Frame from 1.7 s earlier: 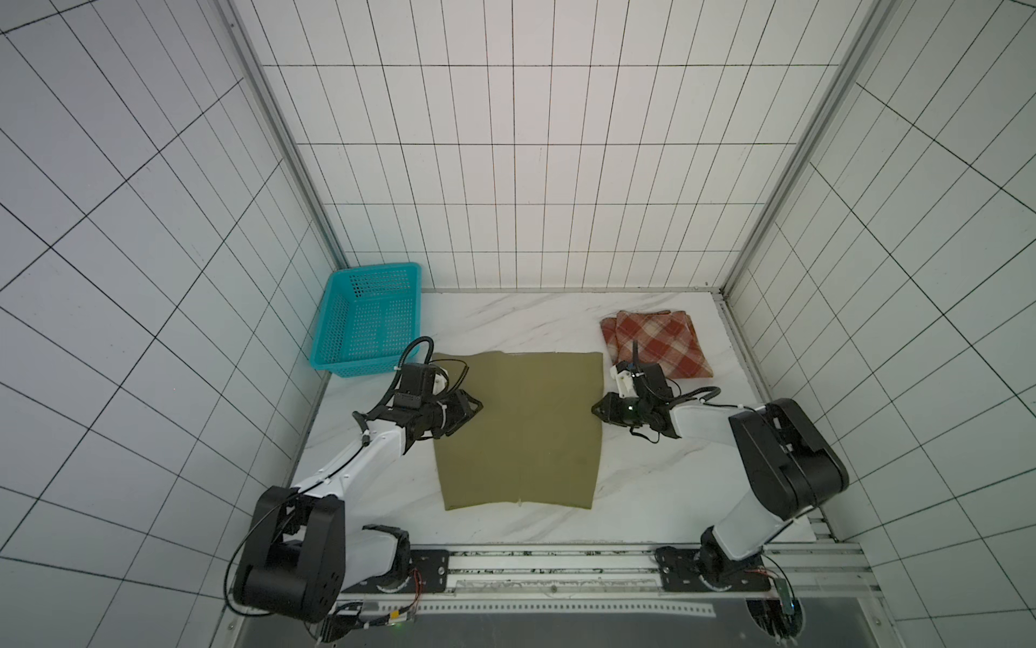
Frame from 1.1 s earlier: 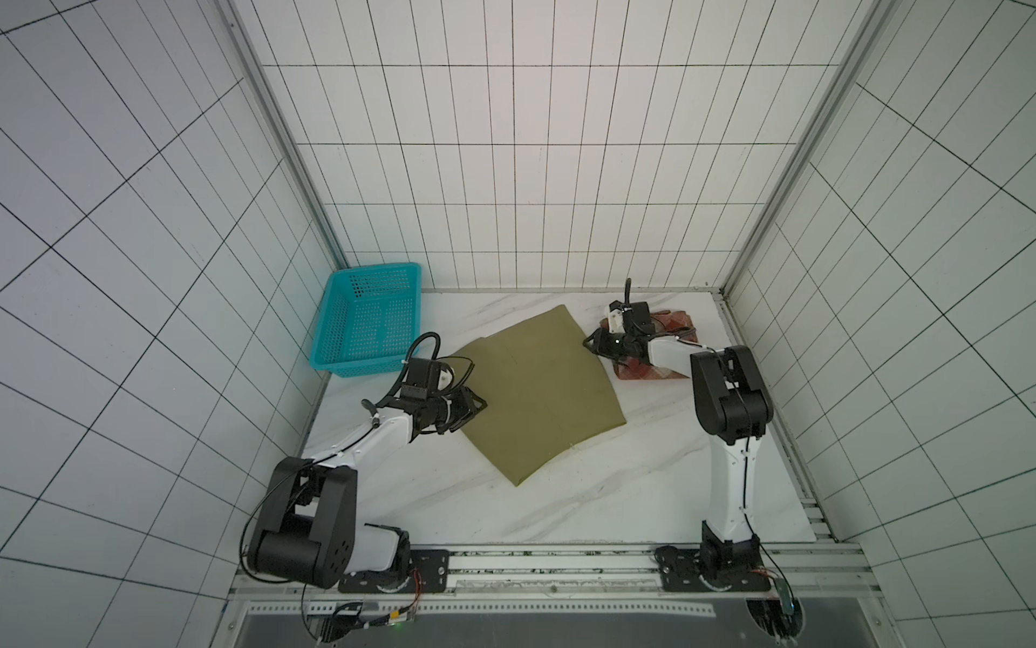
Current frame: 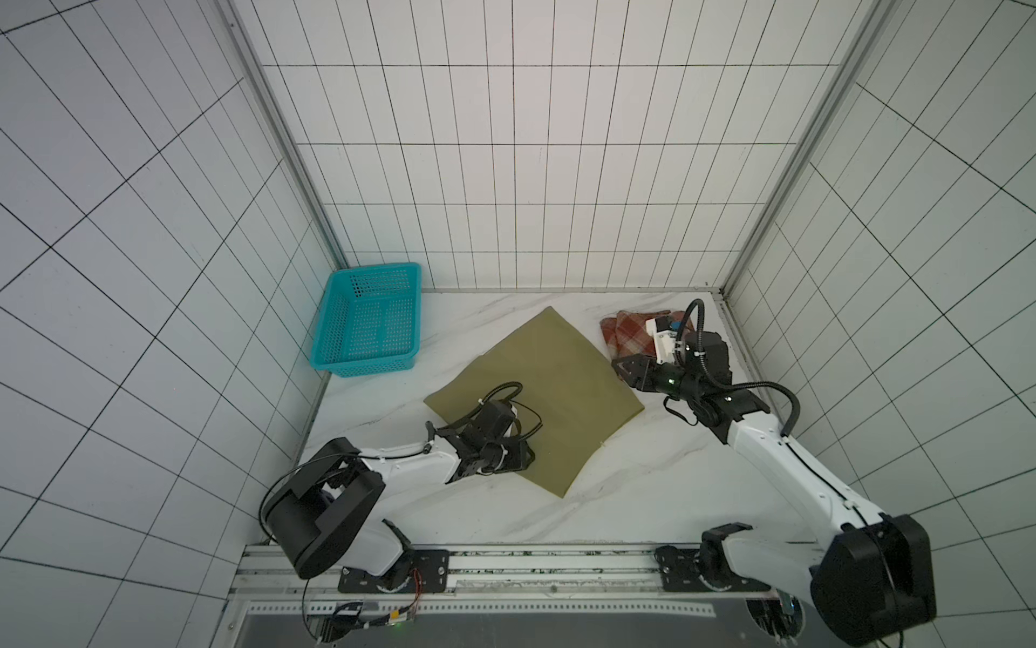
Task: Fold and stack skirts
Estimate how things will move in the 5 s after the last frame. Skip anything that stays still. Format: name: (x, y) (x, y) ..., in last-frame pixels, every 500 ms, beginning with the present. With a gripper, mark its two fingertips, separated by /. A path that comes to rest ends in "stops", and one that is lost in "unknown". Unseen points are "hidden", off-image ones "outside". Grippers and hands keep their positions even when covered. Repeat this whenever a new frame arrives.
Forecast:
robot's left gripper: (520, 461)/(533, 459) (495, 442)/(508, 436) (440, 437)/(449, 423) (430, 430)/(439, 418) (419, 435)/(428, 423) (417, 428)/(425, 419) (422, 420)/(423, 420) (422, 414)/(422, 414) stops
robot's right gripper: (612, 362)/(623, 363) (586, 421)/(596, 419) (565, 483)/(574, 478) (564, 498)/(571, 494) (557, 497)/(564, 493) (556, 496)/(562, 492) (555, 494)/(562, 491) (563, 481)/(575, 473) (551, 497)/(562, 484) (548, 498)/(559, 486) (545, 504)/(557, 489)

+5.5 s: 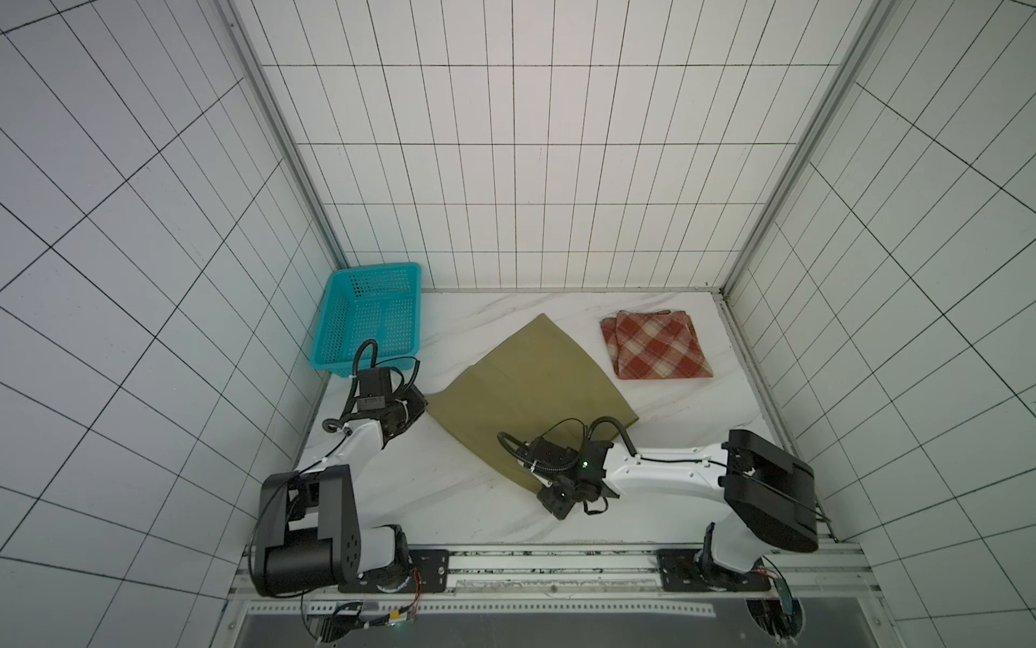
olive green skirt: (536, 407) (529, 400) (511, 404) (500, 411) (500, 418) (503, 426) (518, 429) (518, 429) (513, 424) stops
robot's left gripper: (423, 402)/(423, 401) (420, 371)/(420, 371) (406, 356)/(406, 356) (388, 363)/(388, 363) (390, 362)/(390, 362) (442, 343)/(442, 343) (474, 343)/(474, 343) (482, 347)/(482, 347) (453, 331)/(453, 331) (442, 339)/(442, 339) (464, 337)/(464, 337)
robot's right gripper: (551, 497)/(552, 496) (546, 486)/(547, 485) (542, 482)/(543, 480) (528, 488)/(529, 487) (523, 504)/(524, 502) (549, 490)/(550, 489) (570, 483)/(571, 483) (577, 480)/(578, 480) (574, 465)/(575, 464) stops

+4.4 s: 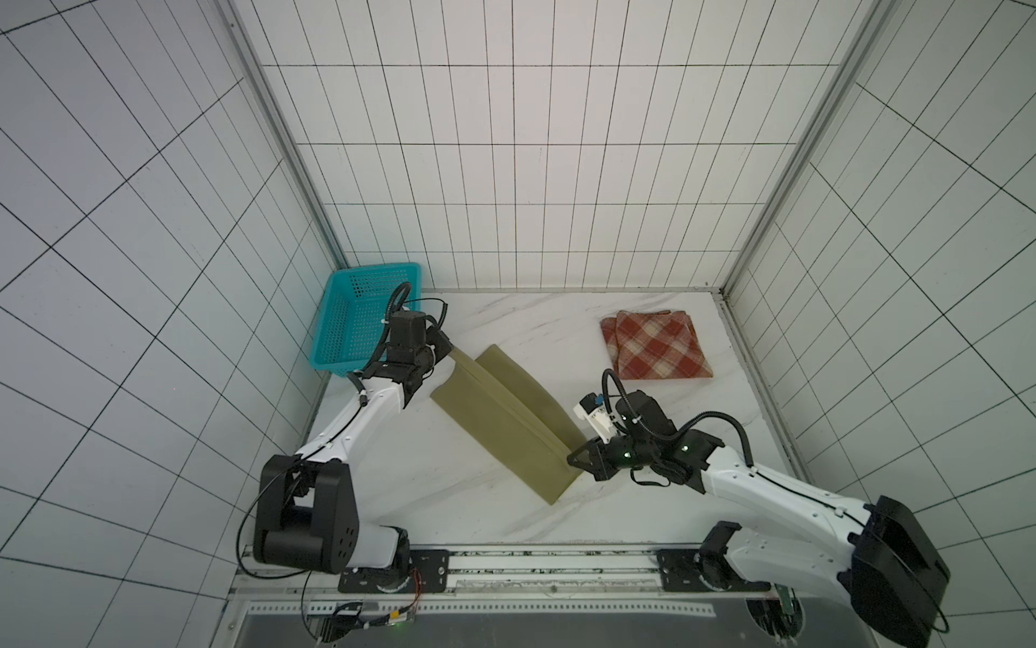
olive green skirt: (512, 420) (512, 420) (513, 420) (513, 418) (503, 410) stops
robot's left gripper: (439, 338)/(440, 338) (461, 338)/(461, 338) (470, 342)/(470, 342) (475, 343)/(475, 343) (465, 328)/(475, 320) (471, 340)/(478, 335) (474, 395)/(481, 390) (485, 418)/(492, 413) (471, 386)/(478, 381) (456, 370)/(461, 366) (454, 369)/(458, 365)
robot's right gripper: (569, 462)/(570, 462) (570, 461)/(571, 460) (575, 459)/(577, 458) (577, 455)/(578, 455) (580, 453)/(594, 451) (576, 438)/(587, 435) (577, 433)/(583, 432) (579, 394)/(585, 394) (570, 371)/(577, 370) (569, 399)/(575, 399) (578, 425)/(585, 424)

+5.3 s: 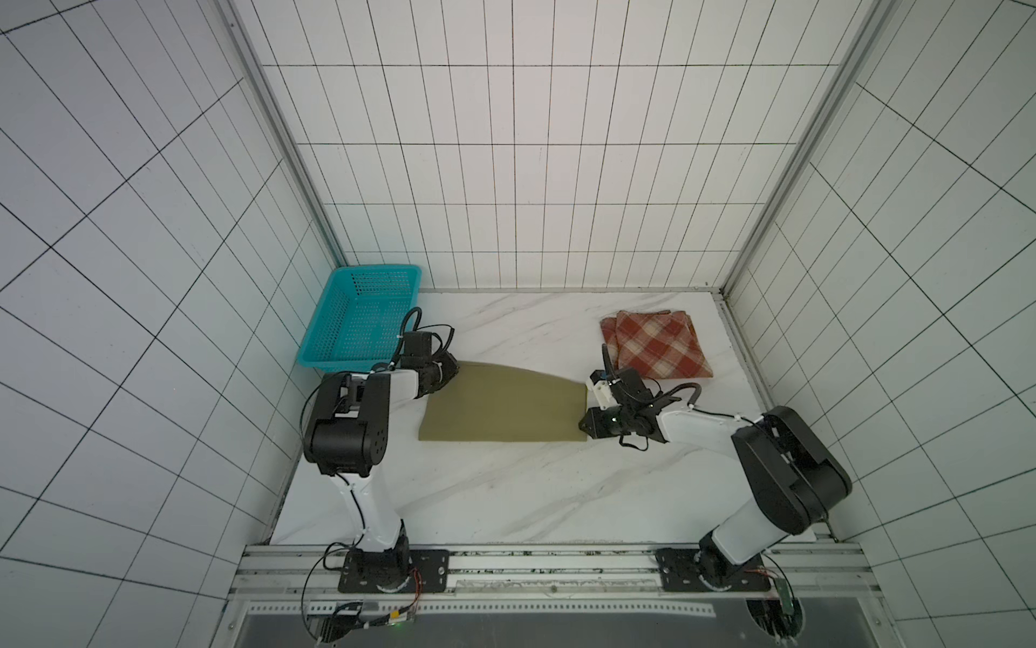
olive green skirt: (500, 403) (500, 403) (500, 403) (502, 403) (503, 402) (504, 402) (505, 402) (509, 403) (530, 409) (549, 409) (555, 417)
robot's left gripper: (454, 368)/(458, 364) (495, 363)/(500, 360) (544, 408)/(548, 406) (548, 407)/(552, 405) (548, 407)/(552, 405) (549, 407)/(553, 405) (550, 406)/(554, 405) (547, 407)/(551, 406) (518, 410)/(522, 408) (513, 425)/(516, 423) (539, 437)/(541, 436)
robot's right gripper: (579, 426)/(586, 425) (591, 404)/(606, 405) (589, 409)/(602, 411) (582, 415)/(593, 419) (575, 411)/(585, 414) (569, 409)/(579, 412) (567, 407)/(575, 410) (575, 412)/(576, 413) (598, 412)/(600, 413) (614, 390)/(617, 390) (616, 389)/(618, 389)

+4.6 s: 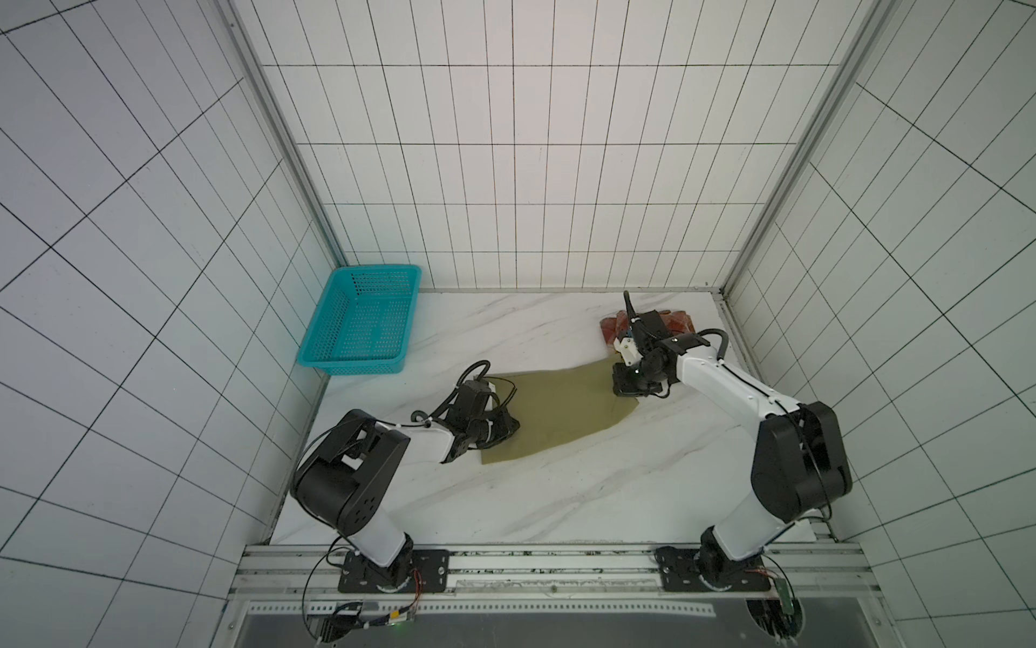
olive green skirt: (552, 410) (556, 418) (559, 426) (560, 429) (566, 422) (568, 423) (570, 424) (568, 426) (561, 429) (552, 434) (545, 437)
robot's left gripper: (516, 427)/(519, 425) (542, 438)/(544, 437) (552, 439)/(554, 438) (548, 440)/(550, 439) (536, 434)/(539, 433) (598, 443)/(600, 442) (598, 447)/(600, 447) (531, 422)/(533, 421) (524, 441)/(527, 440) stops
robot's right gripper: (617, 390)/(619, 390) (610, 392)/(613, 392) (575, 404)/(577, 404) (581, 409)/(584, 408) (622, 396)/(624, 396) (622, 393)/(625, 393) (622, 393)/(625, 392) (617, 394)/(620, 393) (589, 408)/(591, 407) (557, 416)/(559, 415) (545, 421)/(547, 421)

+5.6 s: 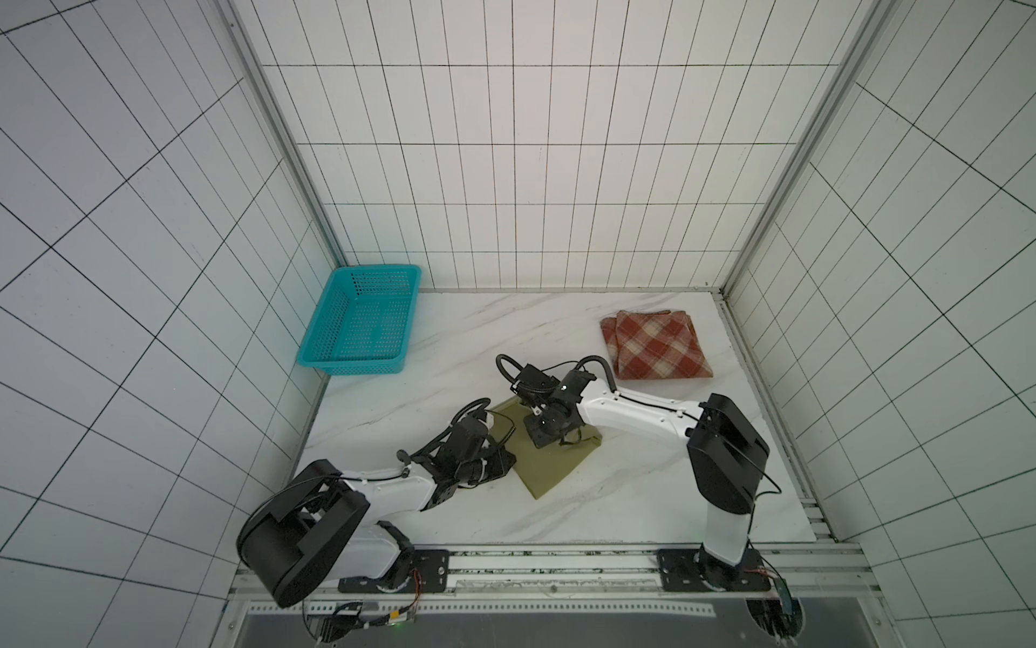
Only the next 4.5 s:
robot's left gripper: (513, 460)/(515, 460) (512, 461)/(514, 460) (510, 463)/(511, 462) (505, 451)/(507, 450) (498, 449)/(499, 448) (508, 424)/(511, 423) (520, 413)/(522, 412) (512, 412)/(513, 411) (513, 403)/(515, 402) (522, 420)/(524, 420)
robot's right gripper: (543, 434)/(545, 433) (540, 433)/(542, 432) (536, 435)/(539, 434) (524, 441)/(536, 436) (509, 438)/(526, 433) (541, 424)/(549, 423) (530, 442)/(534, 440) (524, 467)/(527, 466) (536, 432)/(539, 432) (568, 442)/(572, 442)

